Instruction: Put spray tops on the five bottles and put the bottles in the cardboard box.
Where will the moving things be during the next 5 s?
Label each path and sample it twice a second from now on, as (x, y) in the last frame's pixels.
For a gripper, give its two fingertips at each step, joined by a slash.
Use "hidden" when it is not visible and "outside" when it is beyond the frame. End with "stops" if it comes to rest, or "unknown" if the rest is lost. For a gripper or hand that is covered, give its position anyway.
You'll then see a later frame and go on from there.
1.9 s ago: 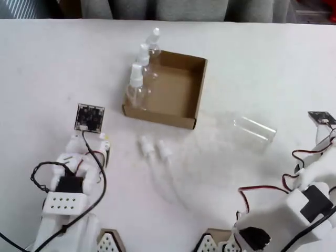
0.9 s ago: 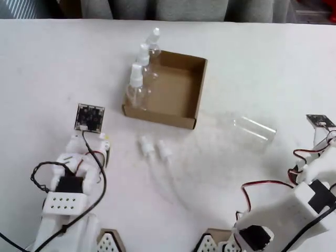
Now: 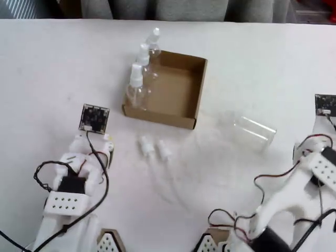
white spray top with tube: (151, 157) (151, 157) (151, 157) (150, 157) hidden hidden (128, 156) (128, 156) (128, 155) stops
left gripper: (101, 151)/(108, 152) (125, 153)/(133, 154) (130, 151)/(144, 152) (136, 150)/(153, 150) (131, 150)/(144, 151) (128, 150)/(149, 155) (124, 147)/(154, 147) (125, 143)/(150, 144) (126, 140)/(143, 142) (126, 140)/(138, 141) (125, 141)/(137, 141)
right gripper: (304, 169)/(324, 172) (295, 173)/(316, 177) (292, 174)/(313, 179) (289, 174)/(310, 180) (289, 174)/(310, 180) (289, 174)/(310, 180) (289, 174)/(310, 180) (288, 175)/(309, 180) (287, 175)/(308, 181) (283, 161)/(305, 167) (261, 133)/(284, 136)

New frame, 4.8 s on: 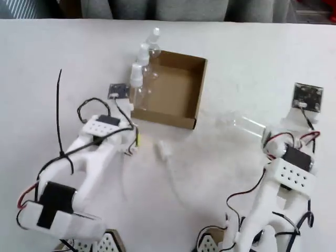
white spray top with tube: (126, 154) hidden hidden (114, 110) (118, 81) (136, 82) (149, 84) (150, 83) (154, 96) (156, 116) (158, 133)
clear plastic bottle: hidden hidden (195, 114) (170, 135) (162, 148) (160, 151) (160, 152) (160, 152) (159, 153) (159, 154) (158, 156)
left gripper: (125, 141)/(137, 142) (125, 140)/(136, 140) (124, 138)/(135, 138) (109, 111)/(123, 109) (108, 75)/(129, 77) (127, 74)/(148, 77) (140, 75)/(161, 78) (141, 74)/(162, 77) (145, 89)/(166, 92) (149, 109)/(168, 113) (151, 125)/(169, 132)
right gripper: (277, 139)/(300, 145) (236, 123)/(260, 123) (196, 107)/(220, 100) (156, 124)/(176, 113) (144, 140)/(164, 127) (142, 145)/(161, 131) (142, 146)/(161, 133) (142, 147)/(161, 133) (141, 147)/(160, 134) (141, 149)/(160, 135) (140, 150)/(159, 137)

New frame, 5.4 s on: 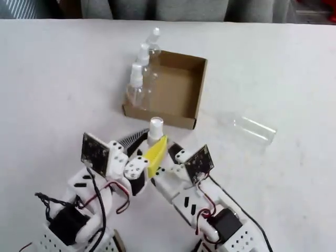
white spray top with tube: (156, 137) (161, 135) (185, 117) (206, 108) (204, 82) (198, 57) (194, 48) (193, 45) (192, 46) stops
clear plastic bottle: (157, 156) (159, 154) (177, 132) (193, 117) (193, 93) (192, 71) (189, 63) (190, 60) (189, 62) stops
left gripper: (149, 130)/(166, 135) (152, 132)/(187, 155) (125, 116)/(166, 132) (126, 132)/(162, 141) (126, 137)/(141, 140) (126, 139)/(130, 139) stops
right gripper: (139, 150)/(158, 137) (141, 146)/(161, 134) (165, 125)/(192, 119) (183, 106)/(208, 99) (181, 80)/(208, 75) (180, 57)/(207, 55) (179, 50)/(201, 48) (179, 47)/(200, 45) (179, 48)/(200, 46) stops

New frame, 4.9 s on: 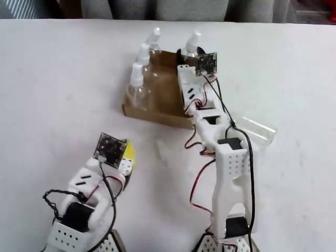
right gripper: (179, 49)/(200, 47) (182, 51)/(208, 48) (182, 55)/(216, 52) (183, 51)/(220, 52) (185, 49)/(225, 51) (192, 54)/(237, 55) (218, 79)/(264, 75) (242, 117)/(275, 101) (239, 123)/(265, 105) (236, 129)/(255, 109) (238, 126)/(258, 115)

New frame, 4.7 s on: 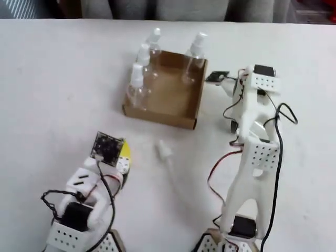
clear plastic bottle: (250, 130) hidden (246, 137) (240, 142) (236, 146) stops
left gripper: (122, 139)/(126, 139) (122, 139)/(126, 139) (121, 138)/(125, 138) (119, 134)/(122, 134) (127, 132)/(133, 132) (143, 133)/(153, 133) (159, 135)/(172, 135) (161, 138)/(176, 137) (158, 142)/(173, 141) stops
right gripper: (235, 132)/(251, 111) (240, 122)/(262, 118) (241, 124)/(263, 128) (235, 133)/(255, 138) (231, 135)/(250, 141) stops

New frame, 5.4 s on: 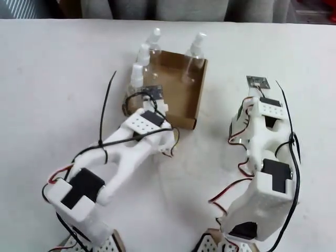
white spray top with tube: (161, 160) (160, 160) (159, 160) (155, 159) (151, 157) (144, 154) (144, 153) (144, 151) (143, 150) hidden (113, 72)
clear plastic bottle: (236, 146) (236, 146) (236, 146) (236, 146) (242, 143) (261, 130) (264, 116) (266, 94) (242, 84) (197, 109) (176, 130)
left gripper: (159, 142)/(171, 143) (158, 144)/(173, 146) (155, 146)/(172, 150) (153, 145)/(166, 148) (149, 143)/(161, 144) (144, 139)/(158, 141) (144, 138)/(158, 139) (144, 135)/(158, 136) (143, 134)/(157, 135) (132, 118)/(146, 117) (113, 76)/(132, 78)
right gripper: (233, 135)/(251, 141) (233, 135)/(251, 141) (233, 135)/(251, 141) (233, 135)/(251, 141) (237, 132)/(257, 137) (254, 117)/(277, 122) (256, 102)/(281, 107) (256, 79)/(284, 83) (234, 69)/(262, 71) (187, 98)/(213, 94) (162, 121)/(187, 113)

